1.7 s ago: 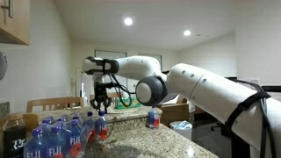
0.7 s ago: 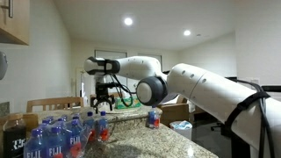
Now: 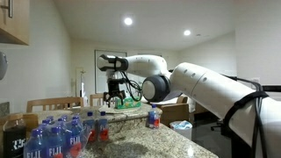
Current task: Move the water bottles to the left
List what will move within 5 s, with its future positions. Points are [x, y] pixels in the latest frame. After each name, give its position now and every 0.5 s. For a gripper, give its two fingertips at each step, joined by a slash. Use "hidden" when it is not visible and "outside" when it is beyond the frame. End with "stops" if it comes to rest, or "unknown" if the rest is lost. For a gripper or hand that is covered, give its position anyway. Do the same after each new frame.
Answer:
gripper: [122, 105]/[110, 108] [137, 102]/[126, 103] [149, 101]/[139, 102] [154, 102]/[144, 104] [149, 110]/[139, 112] [148, 111]/[140, 113] [151, 109]/[147, 109] [163, 99]/[157, 100] [169, 95]/[162, 96] [167, 97]/[161, 98] [165, 98]/[160, 99]

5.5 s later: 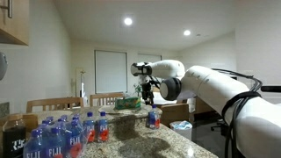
gripper: [153, 104]/[148, 105] [149, 105]/[141, 106] [149, 101]/[141, 103] [151, 104]/[143, 105] [154, 104]/[147, 106] [157, 105]/[149, 106] [161, 106]/[153, 107] [160, 108]/[156, 108] [156, 109]/[156, 109] [157, 108]/[154, 109] [158, 107]/[151, 108]

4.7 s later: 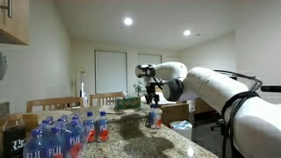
Fiji water bottle: [156, 118] [156, 118] [156, 118] [155, 118] [151, 119] [140, 121] [129, 123] [117, 125] [112, 126] stops
gripper: [158, 107]/[153, 108] [159, 106]/[151, 107] [157, 108]/[154, 108] [157, 108]/[154, 108] [153, 108]/[150, 109] [143, 110]/[139, 110] [132, 111]/[128, 111] [120, 113]/[115, 113] [114, 114]/[109, 114] stops

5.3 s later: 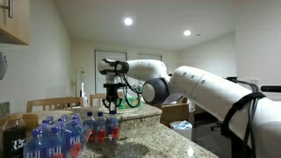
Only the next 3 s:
gripper: [116, 114]/[111, 114] [114, 114]/[109, 115] [114, 114]/[109, 114] [116, 112]/[107, 114] [118, 110]/[105, 112] [120, 101]/[107, 102] [130, 99]/[118, 100]

